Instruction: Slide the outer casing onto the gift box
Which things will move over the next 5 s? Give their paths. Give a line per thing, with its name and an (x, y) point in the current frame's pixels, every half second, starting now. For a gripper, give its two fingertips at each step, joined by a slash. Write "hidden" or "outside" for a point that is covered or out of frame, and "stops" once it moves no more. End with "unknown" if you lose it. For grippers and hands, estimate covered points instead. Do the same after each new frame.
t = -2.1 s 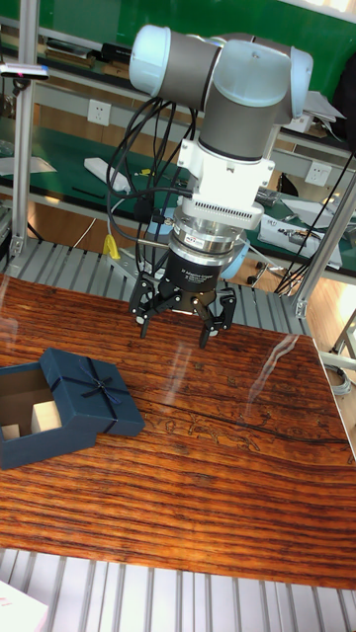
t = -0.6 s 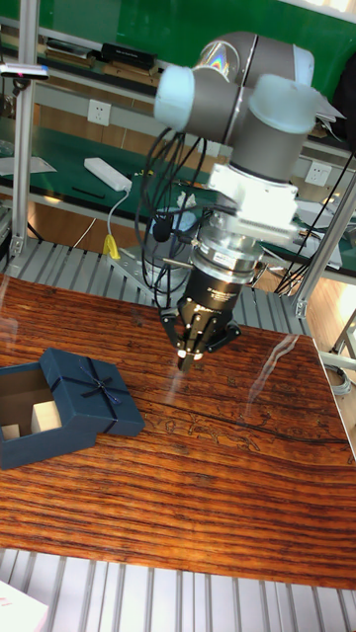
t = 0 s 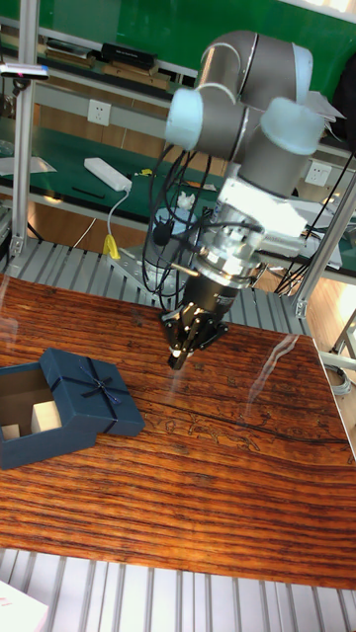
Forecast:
robot gripper: (172, 367)/(177, 369) (164, 365)/(169, 367) (160, 364)/(165, 366) (158, 361)/(163, 364) (157, 355)/(162, 358) (152, 366)/(156, 368) (146, 375)/(151, 378) (142, 385)/(146, 387) (139, 390)/(144, 392) (137, 395)/(142, 397) (136, 399)/(140, 402)

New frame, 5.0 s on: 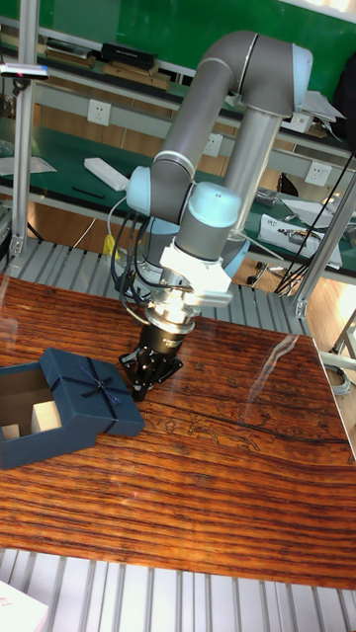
blue gift box lid with bow: (90, 394) (90, 394) (88, 394) (82, 393) (76, 392) (70, 393) (61, 394) (55, 395) stops
blue gift box base: (40, 414) (40, 414) (40, 414) (40, 414) (40, 414) (37, 416) (33, 419) (29, 422) stops
robot gripper: (136, 399)/(140, 402) (133, 399)/(137, 402) (129, 398)/(133, 401) (122, 395)/(127, 398) (116, 393)/(120, 396) (111, 391)/(115, 393) (105, 387)/(109, 390) (100, 386)/(104, 388) (97, 390)/(102, 392) (96, 392)/(100, 395) (95, 392)/(100, 395)

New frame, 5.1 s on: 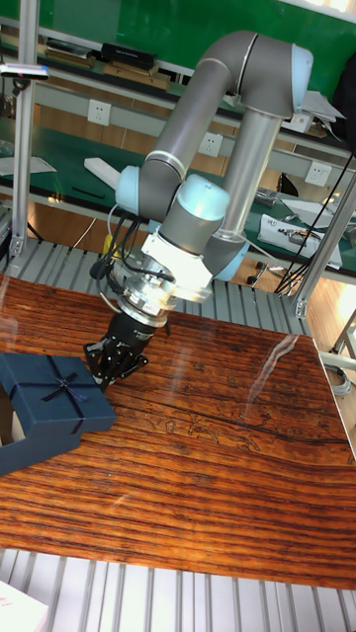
blue gift box lid with bow: (55, 395) (51, 396) (48, 397) (46, 398) (43, 399) (39, 400) (34, 402) (29, 403) (28, 404) stops
blue gift box base: (29, 422) (27, 423) (26, 424) (25, 424) (25, 425) (22, 426) stops
robot gripper: (95, 392)/(100, 395) (94, 385)/(98, 389) (92, 384)/(96, 387) (89, 386)/(94, 390) (87, 389)/(91, 392) (83, 391)/(87, 394) (75, 389)/(79, 393) (66, 386)/(71, 390) (66, 388)/(70, 392) (67, 391)/(72, 394) (64, 391)/(68, 395)

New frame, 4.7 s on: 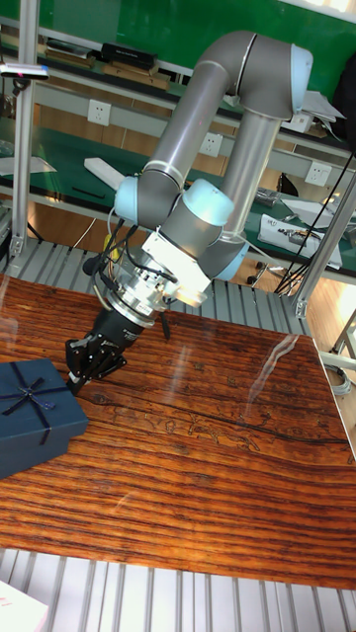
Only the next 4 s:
blue gift box lid with bow: (28, 404) (25, 404) (23, 404) (22, 404) (21, 403) (20, 405) stops
robot gripper: (68, 392)/(72, 395) (61, 391)/(65, 395) (57, 390)/(61, 394) (53, 388)/(57, 392) (49, 386)/(53, 390) (56, 387)/(61, 391) (66, 388)/(70, 391) (78, 388)/(82, 391) (90, 389)/(95, 391)

